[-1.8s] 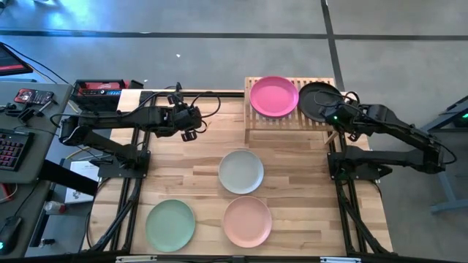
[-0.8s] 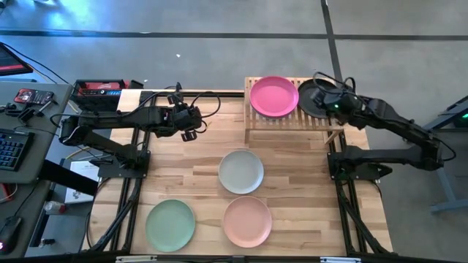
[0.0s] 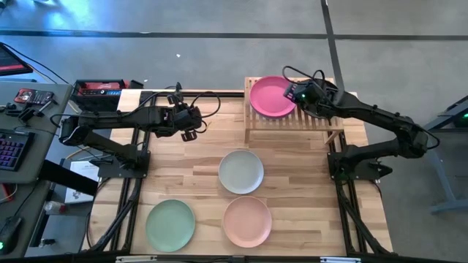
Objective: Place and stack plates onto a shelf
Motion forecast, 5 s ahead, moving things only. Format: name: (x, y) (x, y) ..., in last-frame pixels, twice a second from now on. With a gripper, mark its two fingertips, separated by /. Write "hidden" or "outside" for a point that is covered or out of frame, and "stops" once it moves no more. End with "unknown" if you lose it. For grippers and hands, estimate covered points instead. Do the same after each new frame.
robot's left gripper: (190, 108)/(192, 113) (190, 108)/(192, 113) (190, 108)/(192, 113) (195, 118)/(196, 124) (198, 129)/(199, 134) (199, 140)/(201, 144) (199, 148)/(202, 151) (198, 158)/(201, 161) stops
robot's right gripper: (293, 95)/(297, 98) (289, 96)/(293, 99) (294, 92)/(298, 94) (275, 94)/(278, 94) (257, 146)/(259, 145) (252, 199)/(253, 194) (259, 224)/(258, 218) (264, 234)/(262, 229) (267, 238)/(264, 232) (267, 240)/(264, 234) (265, 236)/(262, 231)

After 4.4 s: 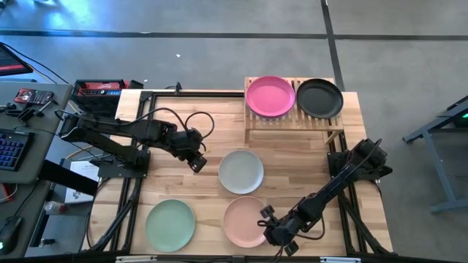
light pink plate: (247, 221) (248, 219) (250, 218) (256, 217) (261, 215) (265, 206) (267, 174) (272, 133) (296, 84) (313, 59) (324, 51)
robot's left gripper: (198, 158)/(201, 161) (198, 158)/(201, 161) (199, 156)/(202, 159) (199, 156)/(202, 159) (199, 156)/(202, 159) (199, 155)/(202, 158) (199, 155)/(202, 158) (199, 155)/(201, 158) (199, 153)/(201, 157) (198, 145)/(200, 150) (198, 138)/(199, 142)
robot's right gripper: (267, 240)/(264, 234) (266, 237)/(263, 232) (266, 238)/(265, 238) (265, 243)/(265, 243) (271, 238)/(271, 238) (272, 230)/(272, 230) (271, 201)/(271, 201) (267, 161)/(267, 161) (283, 108)/(283, 108) (296, 78)/(296, 78) (305, 66)/(305, 66)

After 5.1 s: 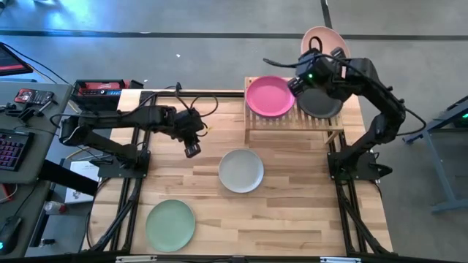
light pink plate: (325, 50) (325, 66) (325, 81) (325, 91) (324, 94) (322, 96) stops
robot's left gripper: (197, 137)/(199, 141) (196, 132)/(199, 136) (196, 131)/(199, 135) (197, 131)/(200, 135) (197, 131)/(200, 135) (197, 131)/(200, 135) (197, 131)/(200, 135) (197, 132)/(200, 136) (197, 133)/(200, 136) (189, 154)/(192, 157) (180, 174)/(182, 179)
robot's right gripper: (305, 65)/(305, 65) (312, 63)/(312, 63) (320, 89)/(320, 89) (311, 104)/(311, 104) (307, 108)/(307, 108) (306, 107)/(306, 107) (305, 109)/(306, 109) (308, 108)/(312, 103) (301, 118)/(305, 114) (294, 133)/(297, 130) (282, 147)/(285, 144)

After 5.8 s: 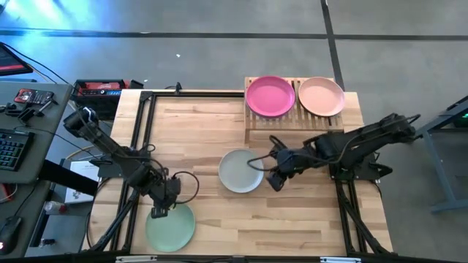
green plate: (170, 226) (170, 226) (170, 226) (172, 227) (176, 228) (199, 214) (213, 197) (214, 179) (213, 170) stops
robot's left gripper: (169, 196)/(169, 201) (169, 197)/(169, 202) (169, 197)/(169, 202) (171, 200)/(171, 202) (171, 204)/(171, 204) (193, 193)/(193, 193) (205, 174)/(205, 174) (200, 156)/(200, 156) (199, 149)/(199, 149) stops
robot's right gripper: (267, 177)/(270, 174) (264, 185)/(267, 181) (263, 185)/(266, 181) (263, 185)/(266, 181) (261, 185)/(265, 182) (248, 176)/(251, 173) (237, 163)/(239, 158) (240, 141)/(243, 136) (241, 147)/(245, 143) (238, 159)/(242, 155) (239, 161)/(243, 157)

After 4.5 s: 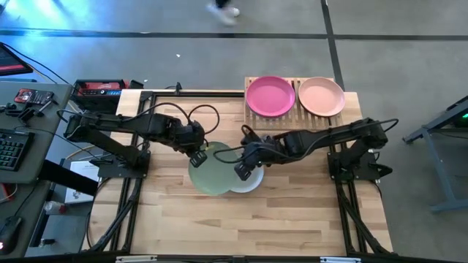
green plate: (214, 168) (215, 168) (218, 167) (219, 167) (220, 168) (221, 169) (225, 171) (236, 171) (257, 155) (282, 120) (303, 93)
robot's left gripper: (199, 148)/(199, 148) (199, 148)/(199, 148) (203, 147)/(203, 147) (203, 147)/(204, 148) (205, 148)/(206, 149) (205, 151)/(206, 151) (208, 152)/(209, 154) (209, 150)/(212, 153) (208, 148)/(210, 151) (208, 144)/(210, 147) (207, 127)/(209, 130)
robot's right gripper: (238, 159)/(242, 155) (238, 160)/(243, 157) (239, 161)/(242, 158) (242, 159)/(242, 159) (242, 160)/(243, 160) (243, 160)/(243, 160) (243, 161)/(243, 160) (254, 161)/(254, 161) (272, 144)/(272, 144) (302, 105)/(302, 105) (327, 86)/(327, 86)

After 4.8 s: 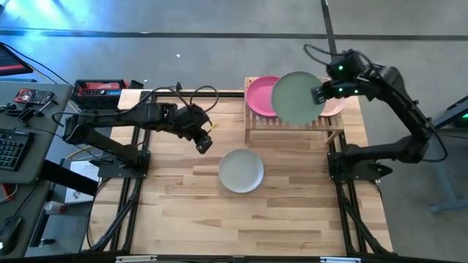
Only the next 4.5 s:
green plate: (298, 98) (311, 85) (330, 80) (327, 82) (325, 85) (325, 88) (324, 91) (323, 92) stops
robot's left gripper: (208, 135)/(210, 138) (204, 118)/(207, 122) (200, 108)/(202, 112) (198, 105)/(200, 108) stops
robot's right gripper: (320, 90)/(320, 90) (334, 84)/(334, 84) (353, 86)/(353, 86) (355, 98)/(355, 98) (339, 99)/(339, 99) (339, 104)/(339, 104) (340, 104)/(340, 105) (335, 104)/(338, 107) (335, 107)/(338, 111) (327, 111)/(330, 114)

